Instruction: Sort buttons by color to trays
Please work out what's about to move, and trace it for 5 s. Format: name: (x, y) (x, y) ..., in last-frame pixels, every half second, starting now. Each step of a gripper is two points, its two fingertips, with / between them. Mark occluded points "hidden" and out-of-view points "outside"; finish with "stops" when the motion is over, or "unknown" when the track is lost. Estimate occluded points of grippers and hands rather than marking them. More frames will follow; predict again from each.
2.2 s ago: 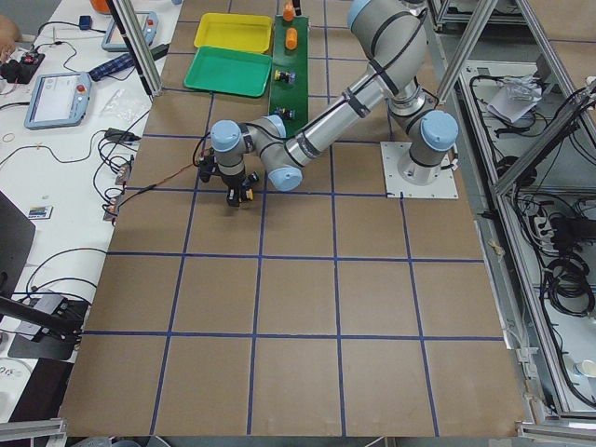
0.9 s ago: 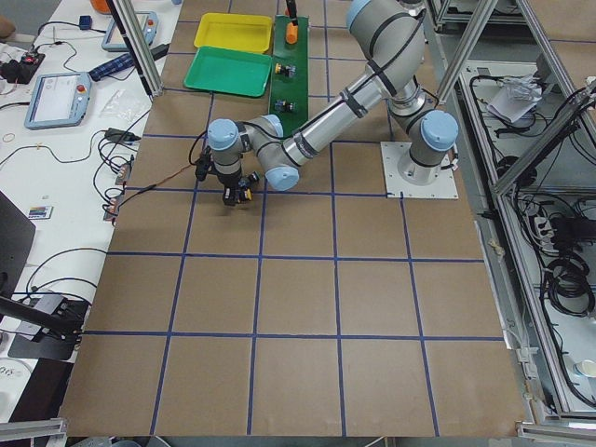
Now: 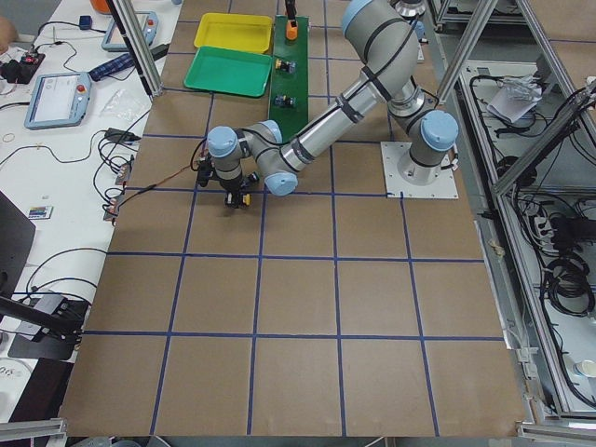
yellow push button: (238, 199) (250, 178) (263, 155) (272, 143) (277, 138) (280, 133) (280, 130) hidden hidden hidden (281, 116)
yellow push button: (285, 65) (285, 63) (285, 61) hidden hidden hidden hidden hidden (286, 45) (280, 40) (272, 33)
green push button: (284, 101) hidden hidden hidden hidden (285, 87) (285, 84) (285, 81) (285, 78) (285, 75) (285, 73)
orange cylinder: (292, 30) (291, 28) (291, 25) (291, 23) (291, 21) (291, 19) (291, 18) hidden hidden hidden (291, 9)
robot's left gripper: (235, 207)/(237, 196) (239, 192)/(241, 182) (262, 158)/(264, 149) (272, 133)/(277, 125) (275, 136)/(280, 128) (273, 138)/(279, 125) (260, 134)/(265, 115) (242, 150)/(243, 129) (236, 180)/(233, 159) (242, 190)/(238, 169) (243, 191)/(239, 176)
robot's right gripper: (294, 28)/(294, 16) (293, 32)/(293, 20) (294, 38)/(294, 26) (295, 39)/(294, 27) (295, 39)/(294, 27) (295, 40)/(294, 28) (293, 42)/(294, 30) (292, 46)/(293, 34) (293, 49)/(295, 38) (293, 48)/(294, 43) (277, 38)/(277, 33)

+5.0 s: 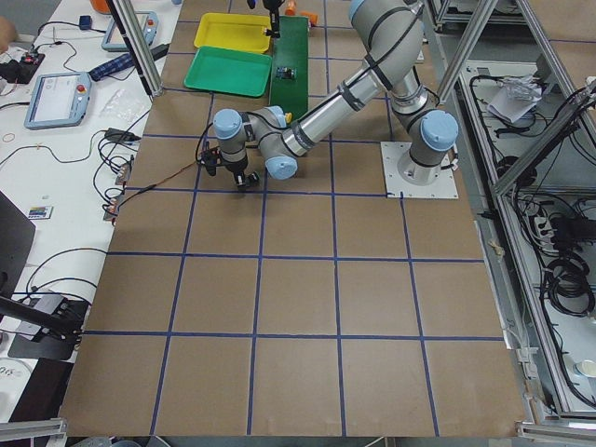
yellow push button: (281, 116) (281, 113) (281, 109) (280, 106) (281, 103) (281, 100) (281, 97) (282, 94) (282, 90) (282, 87) (282, 84)
yellow push button: (272, 33) (248, 31) (248, 37) (248, 43) stops
green push button: (248, 181) (246, 178) (255, 156) (264, 137) (269, 135) (274, 133) (278, 131) (278, 129) (278, 126) (278, 123) (278, 119)
robot's left gripper: (243, 192)/(239, 177) (236, 187)/(235, 178) (240, 156)/(241, 147) (260, 143)/(263, 135) (268, 141)/(272, 132) (268, 141)/(272, 132) (269, 136)/(273, 128) (266, 135)/(276, 118) (265, 125)/(274, 107) (280, 104)/(287, 85) (293, 108)/(297, 91)
robot's right gripper: (275, 37)/(276, 33) (250, 37)/(250, 33) (248, 41)/(249, 32) (260, 32)/(261, 20) (287, 35)/(287, 23) (293, 39)/(293, 27) (289, 44)/(290, 31) (289, 55)/(290, 43) (288, 56)/(288, 49) (262, 53)/(263, 49) (240, 55)/(241, 50)

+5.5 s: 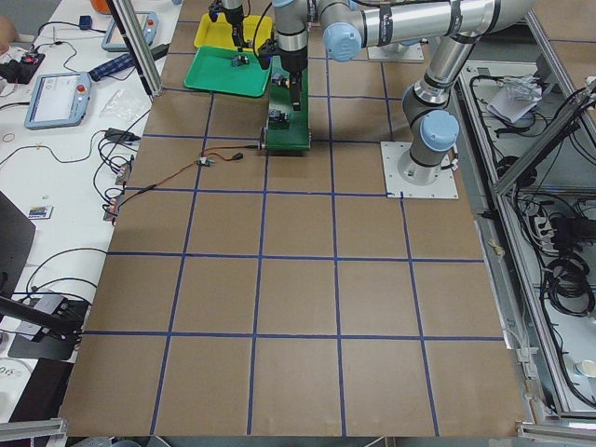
yellow push button: (282, 81) (282, 78) (282, 75) (282, 71) (282, 68) (282, 66) (282, 63) (282, 61) hidden hidden hidden
green push button: (278, 116) (279, 113) (279, 109) (279, 106) (280, 103) (280, 99) (280, 96) (280, 93) (280, 90) (280, 87) (280, 85)
robot's left gripper: (297, 108)/(298, 90) (296, 99)/(296, 79) (293, 98)/(293, 78) (293, 99)/(293, 79) (291, 101)/(291, 81) (291, 101)/(291, 81) (291, 103)/(291, 83) (290, 104)/(290, 84) (291, 104)/(291, 84) (292, 104)/(292, 84) (296, 106)/(296, 86)
robot's right gripper: (242, 49)/(244, 39) (260, 30)/(260, 18) (278, 33)/(278, 21) (281, 36)/(281, 24) (281, 38)/(281, 26) (281, 39)/(282, 27) (281, 41)/(281, 29) (279, 52)/(282, 39) (279, 59)/(282, 46) (280, 62)/(282, 53) (275, 56)/(276, 50)

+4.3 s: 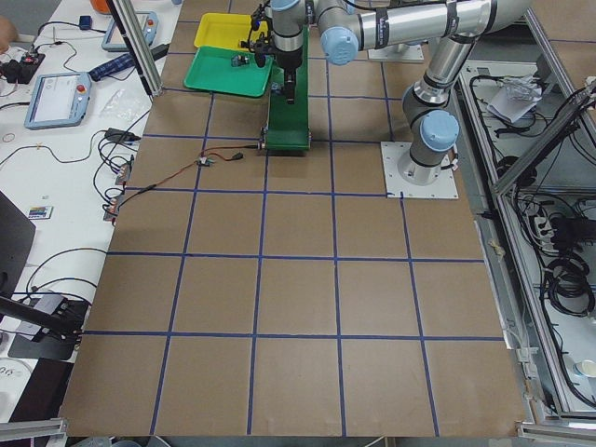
green push button: (280, 88) (280, 86) (280, 83) (280, 80) (281, 77) (281, 74) (281, 71) (281, 68) (281, 65) (281, 62) (281, 60)
robot's left gripper: (291, 104)/(291, 84) (295, 105)/(295, 85) (294, 105)/(295, 85) (288, 102)/(289, 83) (283, 92)/(286, 74) stops
robot's right gripper: (280, 62)/(282, 50) (280, 60)/(280, 53) (258, 45)/(259, 39) (240, 30)/(239, 25) (243, 28)/(242, 18) (269, 23)/(267, 13) (286, 37)/(283, 26) stops

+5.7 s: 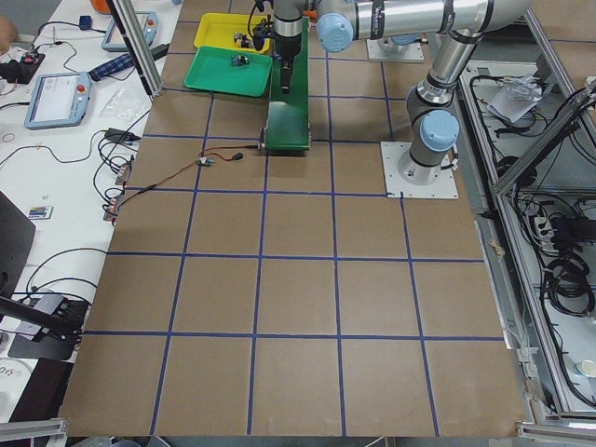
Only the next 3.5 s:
green push button: (281, 56) hidden hidden hidden hidden hidden hidden (239, 70)
robot's right gripper: (287, 39)/(284, 29) (283, 42)/(281, 30) (282, 50)/(280, 38) (279, 54)/(278, 45) (269, 50)/(268, 45) (239, 55)/(238, 50) (236, 55)/(236, 44) (258, 24)/(258, 13)

